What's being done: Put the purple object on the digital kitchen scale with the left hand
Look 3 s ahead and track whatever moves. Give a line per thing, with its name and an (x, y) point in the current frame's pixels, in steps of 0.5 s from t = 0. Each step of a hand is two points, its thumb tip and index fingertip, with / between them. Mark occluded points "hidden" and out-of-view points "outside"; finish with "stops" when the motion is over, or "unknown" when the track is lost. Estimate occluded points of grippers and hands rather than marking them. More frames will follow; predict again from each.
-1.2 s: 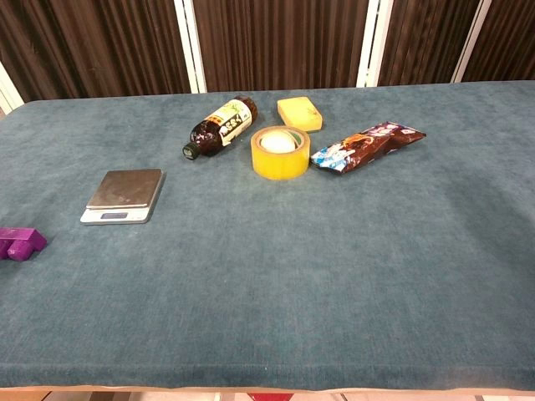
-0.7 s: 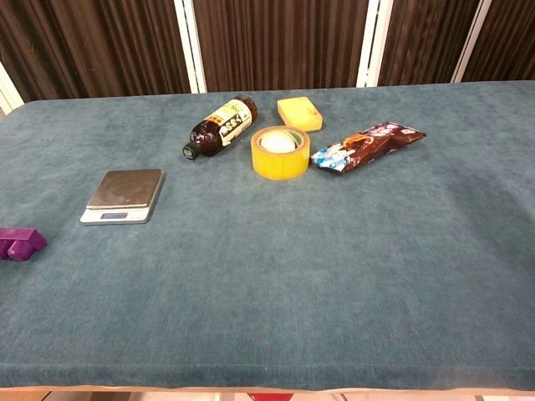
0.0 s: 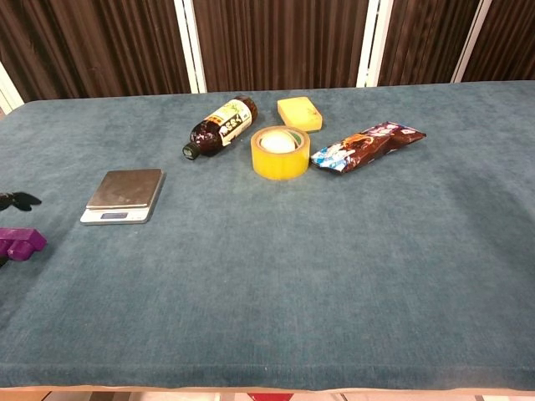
purple toy block: (17, 242) (13, 245) (37, 182) (84, 155) (109, 175) stops
left robot hand: (6, 259)/(40, 202) (6, 250)/(19, 226) (37, 193)/(38, 168) (82, 162)/(84, 139) (104, 176)/(113, 157) (98, 161)/(111, 114) outside

